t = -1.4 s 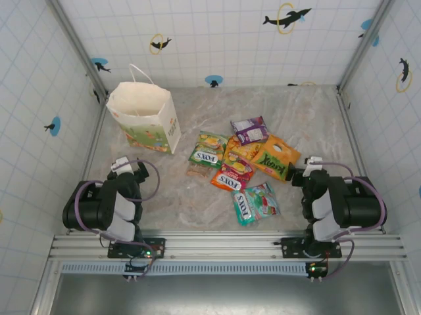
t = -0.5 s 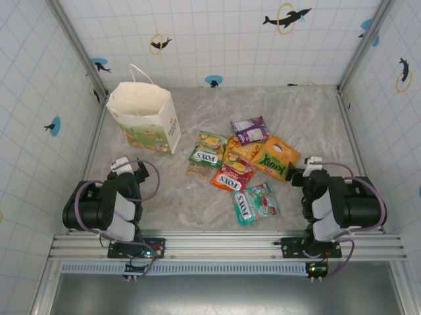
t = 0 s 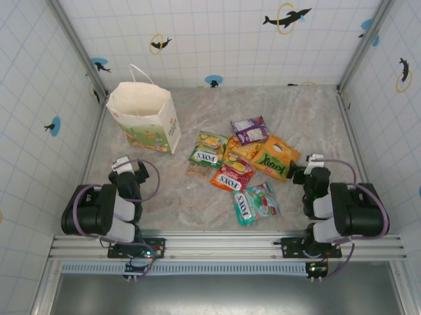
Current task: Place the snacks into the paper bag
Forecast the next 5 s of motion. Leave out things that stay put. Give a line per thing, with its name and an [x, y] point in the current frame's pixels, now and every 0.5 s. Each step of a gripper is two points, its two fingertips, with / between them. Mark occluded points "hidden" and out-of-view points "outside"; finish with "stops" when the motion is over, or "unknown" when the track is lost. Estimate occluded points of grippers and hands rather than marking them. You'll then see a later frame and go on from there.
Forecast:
white printed paper bag: [145, 119] [145, 119] [145, 119] [145, 119] [145, 119] [145, 119] [145, 121] [154, 138] [152, 144] [150, 150] [152, 152]
robot's left gripper: [117, 167]/[138, 160] [119, 142]/[137, 136] [126, 122]/[143, 117] [146, 101]/[161, 100] [155, 102]/[171, 103] [163, 108]/[174, 109] [166, 111]/[166, 111] [166, 134]/[166, 134] [167, 147]/[167, 147] [161, 149]/[164, 152] [153, 131]/[167, 140]
robot's right gripper: [292, 160]/[314, 163] [279, 133]/[303, 133] [243, 144]/[264, 139] [233, 149]/[252, 142] [232, 153]/[251, 145] [233, 156]/[252, 148] [233, 157]/[252, 149] [213, 160]/[230, 149] [190, 163]/[203, 148] [178, 173]/[185, 156] [174, 175]/[181, 158]

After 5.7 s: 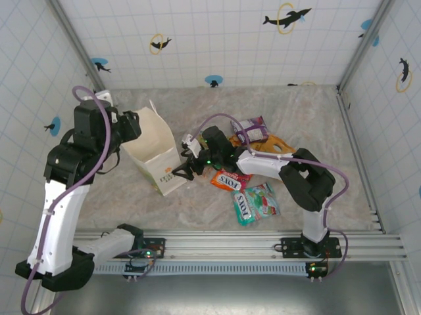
robot's left gripper: [122, 121]/[137, 116] [105, 131]/[122, 122] [105, 132]/[119, 125] [107, 130]/[111, 128] [119, 125]/[119, 124] [128, 115]/[129, 115] [119, 121]/[132, 118] [109, 123]/[129, 118] [115, 134]/[135, 130] [120, 138]/[139, 135] [122, 139]/[141, 136]
robot's right gripper: [173, 172]/[181, 155] [172, 173]/[181, 156] [171, 174]/[180, 157] [169, 178]/[177, 161] [166, 189]/[176, 171] [166, 188]/[177, 169] [168, 181]/[180, 162] [194, 160]/[209, 149] [251, 157]/[268, 152] [268, 176]/[281, 167] [263, 174]/[273, 164]

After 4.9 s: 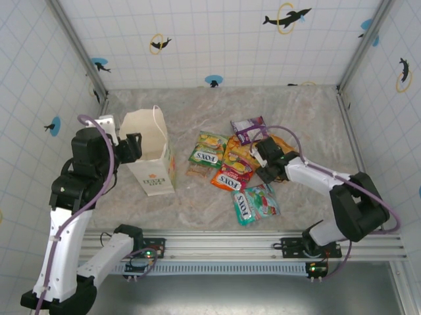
orange snack pouch: [275, 158] [273, 154] [264, 141] [239, 113] [189, 84] [156, 86] [144, 102] [144, 123] [141, 141] [141, 159] [141, 159]
robot's left gripper: [121, 138]/[140, 135] [123, 139]/[141, 136] [122, 139]/[140, 135] [116, 139]/[134, 132] [111, 126]/[131, 119] [102, 118]/[123, 111] [93, 123]/[114, 115] [93, 124]/[114, 116] [98, 127]/[118, 119] [102, 125]/[121, 118] [114, 126]/[133, 121]
robot's right gripper: [263, 173]/[274, 163] [269, 169]/[270, 167] [265, 152]/[265, 152] [242, 122]/[242, 122] [196, 95]/[196, 95] [161, 95]/[161, 94] [148, 104]/[148, 104] [147, 126]/[147, 126] [141, 134]/[145, 133] [141, 131]/[147, 129] [189, 139]/[197, 135]

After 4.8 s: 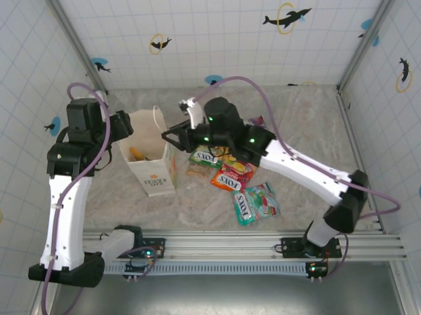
teal Fox's candy packet: [256, 204] [256, 204] [256, 204] [256, 204] [255, 203] [257, 181] [244, 164] [228, 150] [208, 165] [207, 162] [205, 157]
robot's left gripper: [109, 123]/[128, 117] [119, 129]/[137, 124] [123, 131]/[141, 126] [123, 131]/[141, 126] [124, 131]/[141, 126] [132, 123]/[148, 122] [137, 120]/[153, 122] [155, 131]/[167, 140] [167, 138]/[176, 151] [189, 149]/[195, 163] [199, 158]/[202, 165]
robot's right gripper: [164, 135]/[171, 130] [235, 154]/[244, 153] [269, 179]/[277, 182] [264, 182]/[270, 184] [268, 185]/[268, 185] [267, 161]/[267, 161] [250, 145]/[251, 145] [231, 141]/[231, 141] [213, 149]/[213, 149] [204, 150]/[204, 150] [203, 149]/[203, 148]

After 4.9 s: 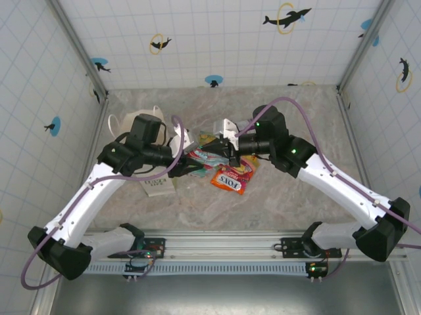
teal Fox's candy packet: [205, 159] [203, 148] [191, 121] [162, 80] [135, 80] [141, 111] [148, 137] [151, 153] stops
robot's left gripper: [199, 157]/[202, 167] [199, 154]/[201, 158] [189, 121]/[192, 124] [159, 81]/[164, 82] [130, 85]/[135, 85] [137, 112]/[142, 112] [137, 118]/[143, 117] [131, 108]/[143, 107] [177, 106]/[191, 113] [191, 121]/[203, 129] [194, 121]/[205, 128]
robot's right gripper: [203, 149]/[203, 149] [203, 144]/[204, 141] [221, 133]/[230, 120] [217, 134]/[226, 122] [215, 136]/[224, 124] [214, 139]/[222, 127] [214, 141]/[223, 129] [213, 145]/[222, 132] [227, 146]/[238, 141] [255, 140]/[265, 143] [265, 132]/[273, 140]

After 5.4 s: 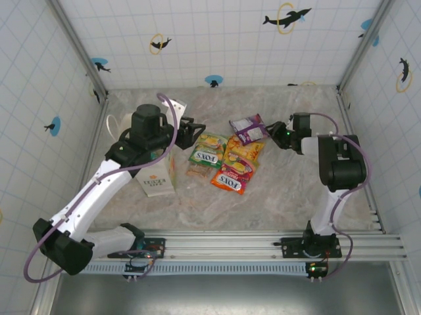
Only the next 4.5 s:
purple snack packet: [249, 129] [249, 129] [247, 129] [251, 127] [265, 119] [251, 131] [241, 141] [237, 146] [233, 146] [226, 134]
robot's left gripper: [194, 121]/[205, 127] [195, 121]/[205, 127] [195, 121]/[205, 127] [195, 119]/[206, 125] [197, 120]/[208, 128] [209, 131]/[217, 145] [215, 135]/[222, 149] [225, 140]/[228, 153] [229, 148]/[230, 153] [222, 136]/[223, 139]
robot's right gripper: [265, 128]/[271, 136] [265, 126]/[270, 134] [265, 125]/[267, 129] [268, 119]/[268, 119] [267, 106]/[267, 106] [261, 108]/[261, 108] [256, 126]/[256, 126] [252, 130]/[252, 130] [250, 129]/[250, 129] [255, 128]/[260, 117]

